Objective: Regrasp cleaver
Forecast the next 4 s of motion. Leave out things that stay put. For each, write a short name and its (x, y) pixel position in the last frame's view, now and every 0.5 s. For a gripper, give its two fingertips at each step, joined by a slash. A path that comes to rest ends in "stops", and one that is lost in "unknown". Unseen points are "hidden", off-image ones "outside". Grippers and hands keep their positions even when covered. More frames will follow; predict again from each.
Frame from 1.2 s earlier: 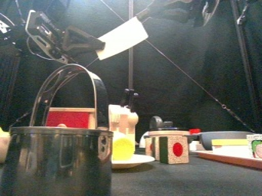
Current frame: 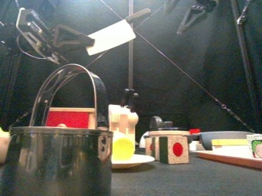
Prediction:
toy cleaver with white blade: (115, 34) (114, 36) (113, 39) (114, 41) (114, 41) (114, 42) (115, 50) (115, 63) (115, 70)
left gripper: (95, 43)/(93, 44) (93, 45)/(91, 46) (92, 47)/(90, 48) (93, 48)/(91, 50) (93, 48)/(91, 50) (94, 49)/(91, 51) (94, 55)/(92, 56) (94, 64)/(91, 66) (94, 70)/(91, 71)
right gripper: (166, 14)/(179, 34) (155, 29)/(160, 50) (161, 10)/(157, 34) (142, 16)/(141, 38) (133, 24)/(136, 43) (132, 28)/(136, 40) (135, 40)/(137, 44) (141, 57)/(142, 61) (145, 67)/(145, 70)

